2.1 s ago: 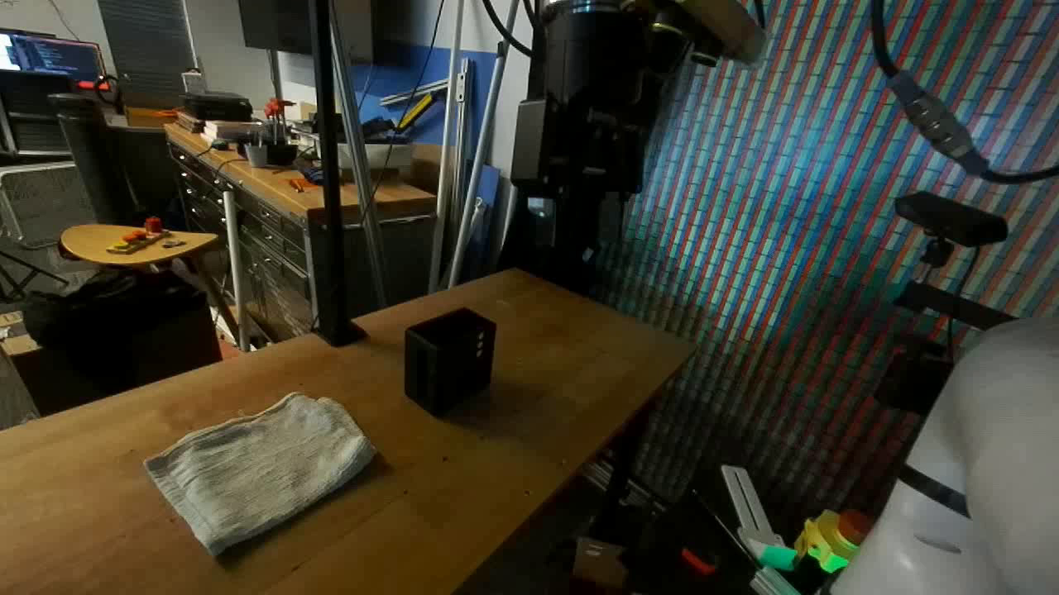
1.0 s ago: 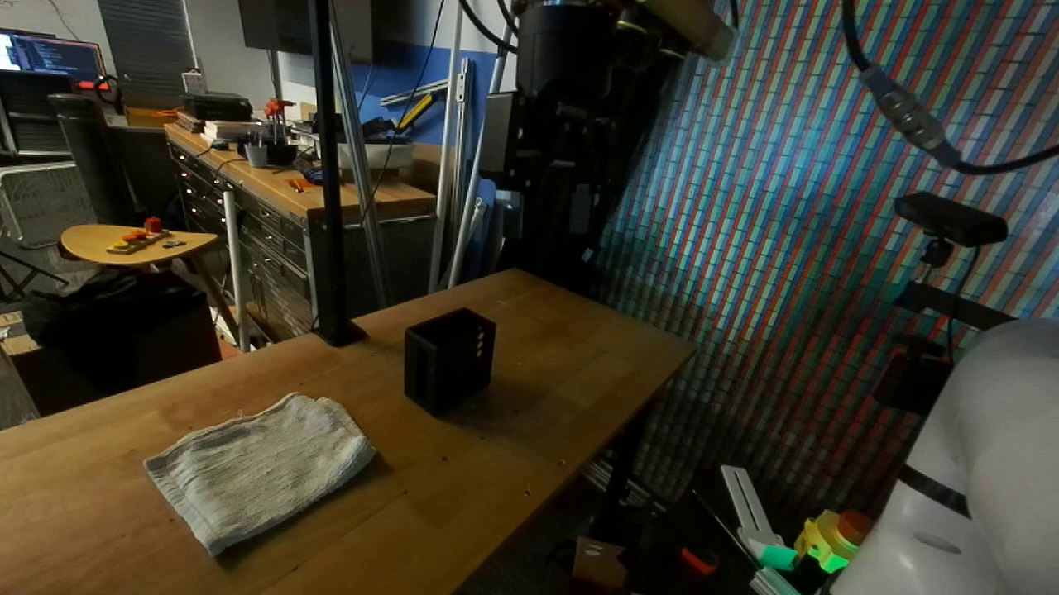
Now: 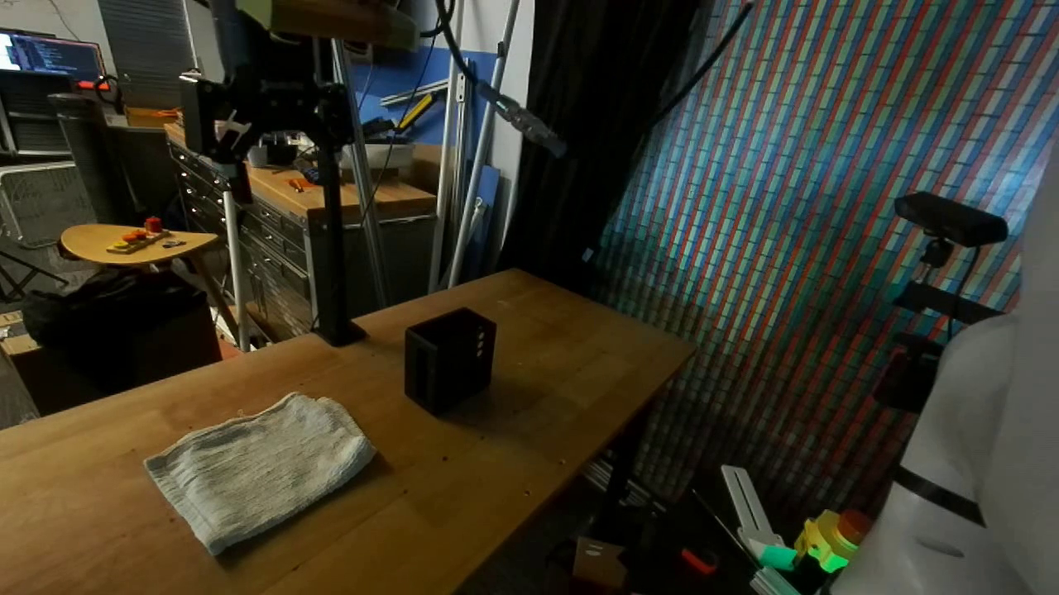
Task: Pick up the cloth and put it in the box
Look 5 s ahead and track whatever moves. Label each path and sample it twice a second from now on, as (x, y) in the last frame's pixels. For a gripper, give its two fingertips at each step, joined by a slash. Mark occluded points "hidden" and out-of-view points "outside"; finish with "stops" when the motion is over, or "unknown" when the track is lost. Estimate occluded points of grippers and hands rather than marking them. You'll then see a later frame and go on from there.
light grey cloth: (260, 468) (260, 468) (260, 468) (260, 468) (260, 468) (260, 468) (257, 474) (236, 480) (197, 474) (177, 397) (321, 286)
gripper: (329, 185)/(253, 200) (295, 215)/(223, 238) (304, 268)/(246, 297) (315, 317)/(264, 348) (317, 358)/(269, 391) (276, 415)/(217, 453) (259, 461)/(191, 501) (224, 484)/(184, 505) (171, 462)/(157, 468) (165, 358)/(149, 363) (303, 236)/(292, 240)

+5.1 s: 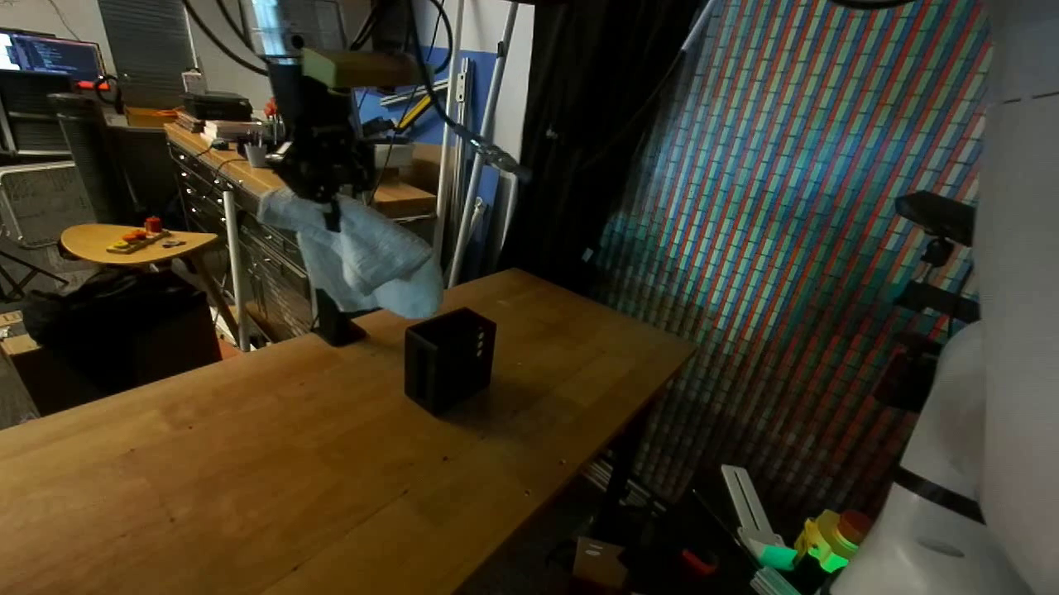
light grey cloth: (359, 256) (455, 259) (459, 284) (457, 310) (455, 328) (456, 324) (457, 326) (458, 334) stops
gripper: (348, 226)/(340, 230) (449, 232)/(444, 235) (456, 257)/(452, 260) (457, 291)/(452, 295) (450, 322)/(445, 326) (453, 304)/(449, 308) (451, 319)/(446, 323) (450, 344)/(445, 348) (439, 346)/(434, 349) (450, 340)/(431, 350) (465, 300)/(434, 315)

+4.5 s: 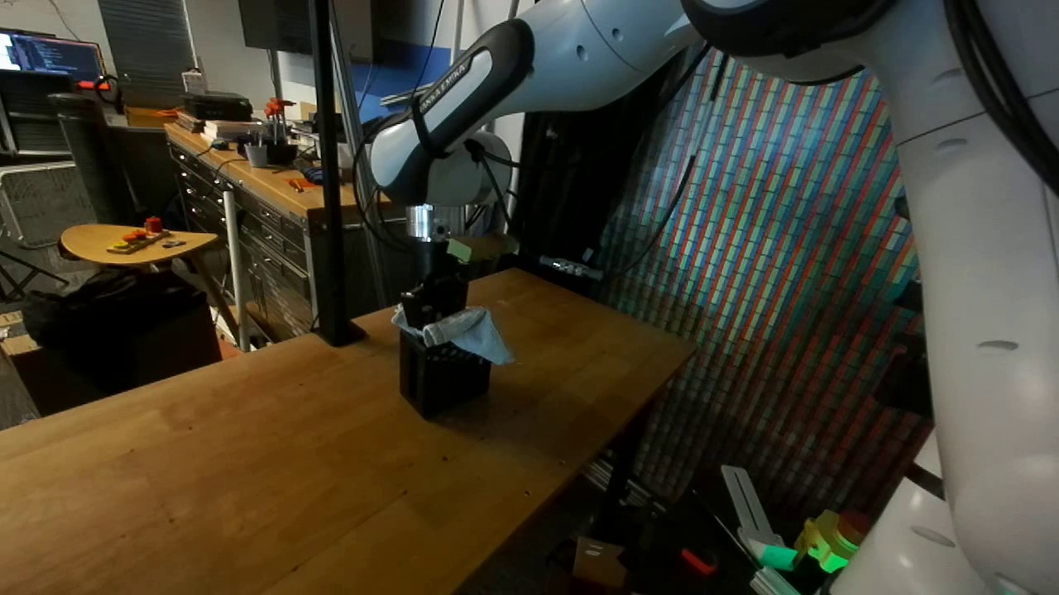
gripper: (449, 342)/(431, 351) (464, 302)/(434, 318) (454, 286)/(435, 297) (453, 289)/(451, 289) (456, 282)/(454, 284) (455, 310)/(453, 311) (450, 345)/(449, 345) (440, 353)/(438, 354) (438, 355)/(436, 356) (441, 327)/(439, 328) (440, 294)/(438, 295)

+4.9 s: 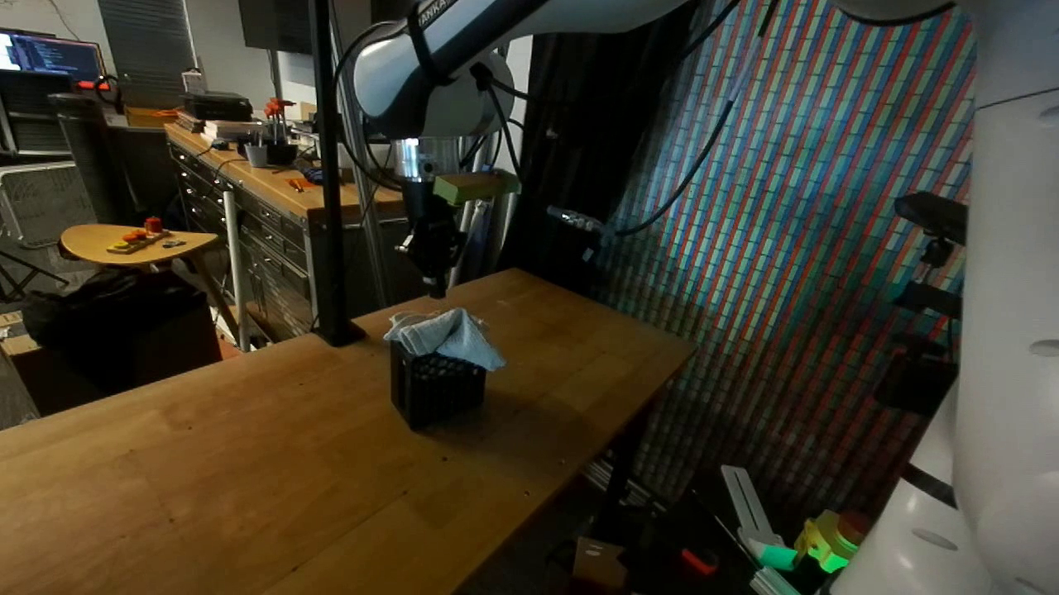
gripper: (441, 297)/(439, 298) (434, 288)/(431, 290) (440, 286)/(430, 297) (432, 287)/(421, 308) (428, 303)/(423, 323) (428, 317)/(425, 337) (422, 325)/(421, 345) (413, 332)/(413, 353) (411, 340)/(413, 360) (409, 345)/(410, 362) (410, 354)/(410, 362)

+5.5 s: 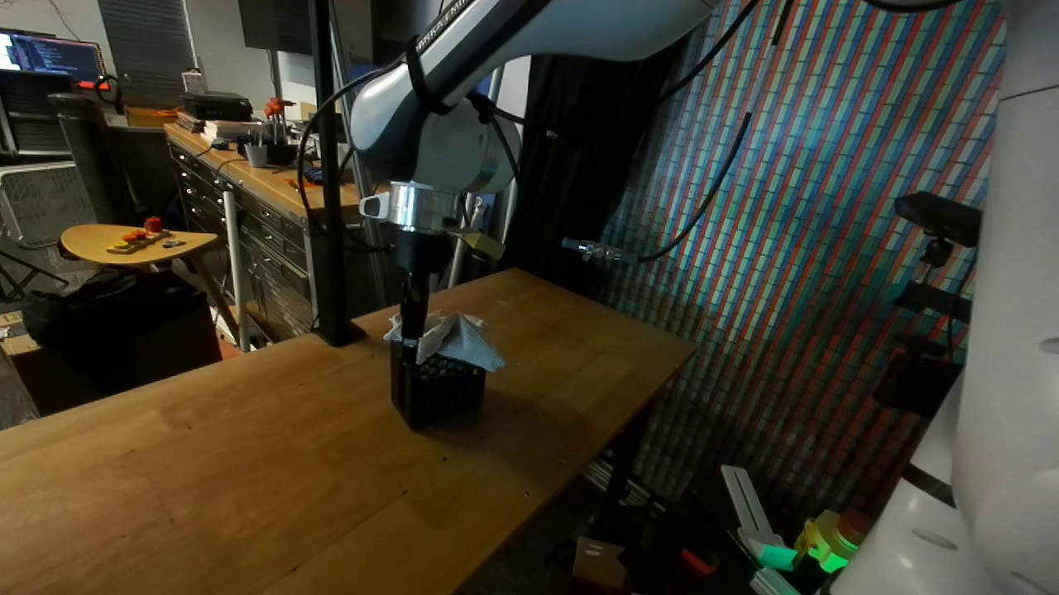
gripper: (410, 353)/(411, 362) (417, 356)/(417, 363) (432, 350)/(432, 352) (430, 346)/(429, 348) (426, 342)/(425, 344) (431, 328)/(431, 330) (433, 331)/(432, 333) (446, 340)/(444, 341) (440, 359)/(436, 361) (430, 365)/(426, 366) (429, 336)/(425, 337)

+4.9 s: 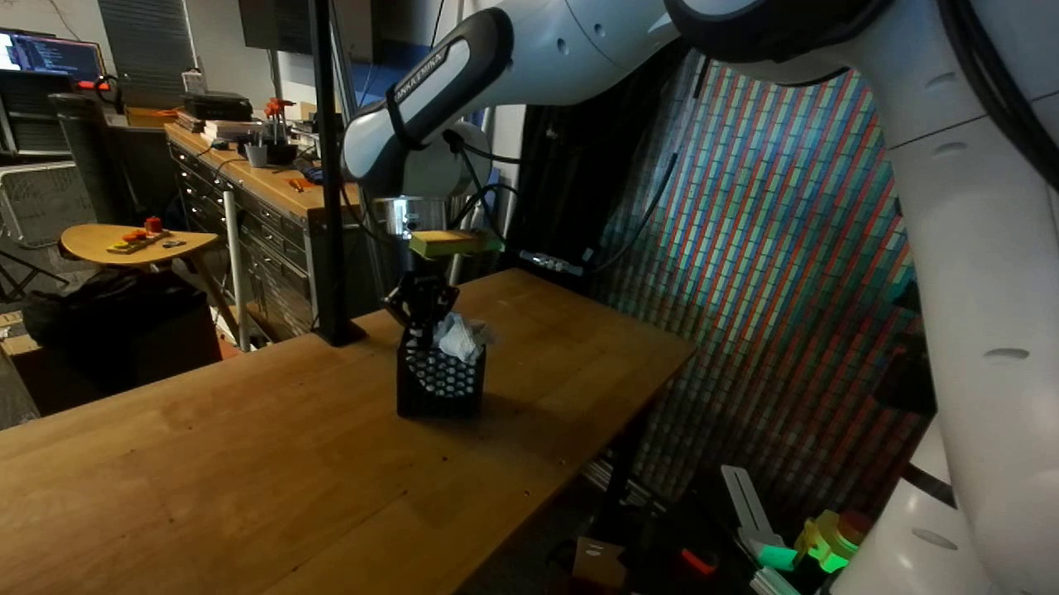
gripper: (430, 350)/(426, 351) (436, 306)/(431, 307) (466, 307)/(447, 313) (492, 325)/(453, 340) (496, 339)/(460, 353) (491, 336)/(455, 350) (482, 345)/(462, 353) (469, 341)/(467, 342) (447, 330)/(444, 332) (428, 354)/(425, 355) (426, 333)/(423, 335)

